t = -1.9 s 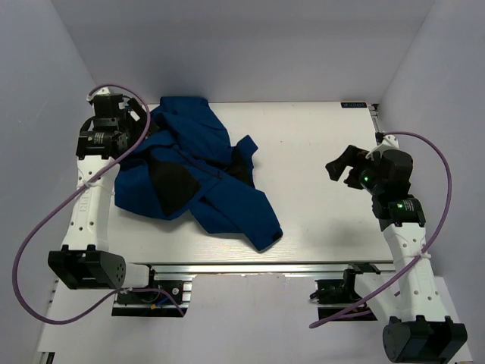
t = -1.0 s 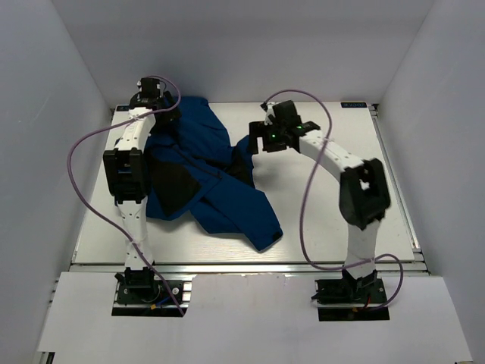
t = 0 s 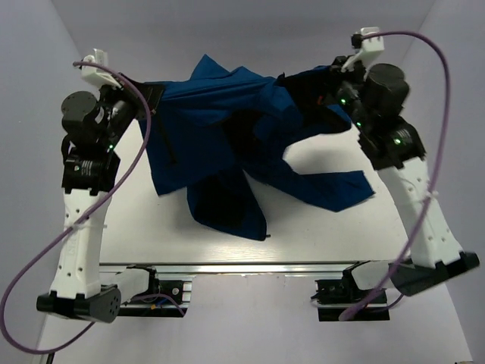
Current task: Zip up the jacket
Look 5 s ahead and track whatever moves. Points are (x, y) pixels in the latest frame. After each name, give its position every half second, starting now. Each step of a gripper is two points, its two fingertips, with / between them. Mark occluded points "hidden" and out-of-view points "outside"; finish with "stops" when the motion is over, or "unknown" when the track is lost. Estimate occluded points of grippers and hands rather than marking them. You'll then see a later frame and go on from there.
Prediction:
blue jacket with black lining: (242, 138) (244, 150) (247, 175) (251, 186) (252, 187) (252, 187) (252, 187) (252, 187) (254, 187) (256, 187) (251, 187)
robot's left gripper: (157, 82)/(157, 82) (139, 74)/(139, 74) (166, 98)/(171, 95) (149, 139)/(172, 129) (211, 171)/(232, 169) (228, 174)/(244, 176) (208, 166)/(208, 166) (186, 158)/(210, 155) (224, 173)/(246, 176) (232, 178)/(255, 183) (204, 179)/(219, 182)
robot's right gripper: (316, 74)/(316, 74) (364, 65)/(364, 65) (306, 80)/(306, 80) (294, 152)/(316, 152) (291, 201)/(308, 207) (304, 156)/(304, 156) (317, 132)/(317, 132) (285, 181)/(303, 185) (288, 200)/(288, 200) (299, 209)/(299, 209) (306, 206)/(306, 206)

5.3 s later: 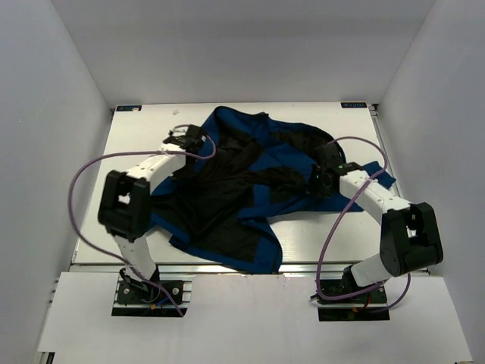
blue jacket with black lining: (247, 187) (252, 171) (268, 171) (271, 172) (272, 173) (272, 172) (271, 169) (269, 169) stops
robot's left gripper: (177, 178)/(177, 178) (176, 153)/(176, 153) (192, 200)/(195, 199) (229, 197)/(230, 197) (218, 207)/(240, 210) (218, 194)/(241, 194) (206, 204)/(227, 200) (189, 196)/(211, 189) (201, 205)/(222, 201) (236, 215)/(253, 224) (249, 226)/(249, 226)
robot's right gripper: (309, 194)/(309, 194) (309, 103)/(309, 103) (312, 118)/(324, 121) (321, 175)/(343, 183) (307, 228)/(326, 239) (314, 224)/(314, 224) (356, 159)/(356, 159) (239, 216)/(248, 213) (277, 178)/(298, 181) (326, 157)/(343, 169) (314, 110)/(314, 110)

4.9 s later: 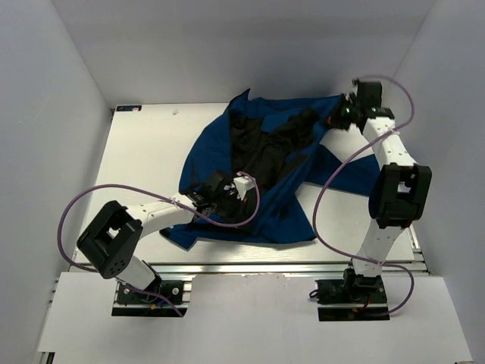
robot's left gripper: (249, 226)/(249, 226) (242, 231)/(242, 231) (209, 210)/(232, 212) (200, 209)/(224, 205) (198, 216)/(222, 211) (203, 214)/(226, 212) (231, 216)/(250, 219) (243, 221)/(258, 223) (242, 220)/(257, 223) (244, 223)/(258, 224) (257, 222)/(259, 222)
robot's right gripper: (320, 122)/(320, 122) (238, 114)/(242, 114) (263, 132)/(286, 128) (260, 225)/(281, 216) (249, 239)/(265, 231) (254, 234)/(254, 234) (259, 230)/(259, 230) (256, 232)/(256, 232) (257, 229)/(257, 229) (257, 232)/(257, 232) (259, 233)/(259, 233)

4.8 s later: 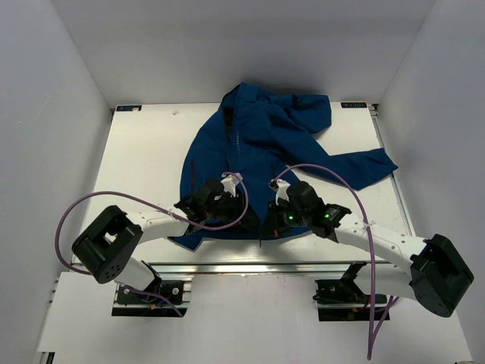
robot's left gripper: (251, 221)/(259, 222) (259, 222)/(259, 222) (253, 228)/(253, 228) (251, 228)/(251, 228) (250, 228)/(250, 228) (248, 228)/(248, 228) (243, 229)/(243, 229) (242, 229)/(243, 229) (235, 212)/(254, 215) (218, 214)/(241, 214) (211, 214)/(232, 211)
robot's right gripper: (258, 232)/(258, 232) (260, 233)/(260, 233) (253, 236)/(263, 235) (248, 242)/(260, 239) (253, 235)/(265, 233) (246, 238)/(258, 235) (245, 237)/(253, 235) (248, 237)/(248, 237) (250, 236)/(250, 236) (273, 213)/(273, 213) (274, 217)/(274, 217)

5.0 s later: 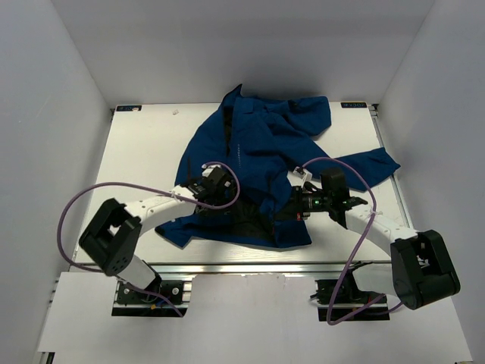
robot's left gripper: (211, 214)/(232, 211) (212, 214)/(230, 211) (213, 212)/(233, 211) (221, 210)/(226, 209) (210, 205)/(220, 205) (214, 214)/(214, 214) (232, 198)/(232, 198) (238, 199)/(238, 199) stops
robot's right gripper: (274, 217)/(274, 217) (275, 216)/(275, 216) (278, 219)/(278, 219) (280, 219)/(280, 219) (284, 219)/(284, 219) (284, 219)/(284, 219) (259, 207)/(259, 207) (245, 203)/(245, 203) (241, 208)/(241, 208) (250, 207)/(250, 207) (247, 209)/(247, 209)

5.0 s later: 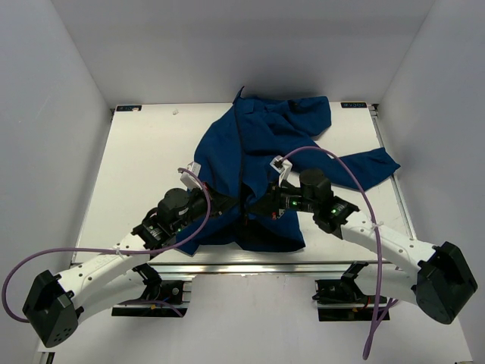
robot's right gripper: (248, 209)/(248, 209) (244, 210)/(244, 210) (243, 208)/(243, 208) (242, 205)/(242, 205) (241, 208)/(241, 208) (241, 207)/(241, 207) (239, 205)/(239, 205) (240, 204)/(240, 204) (241, 207)/(241, 207) stops

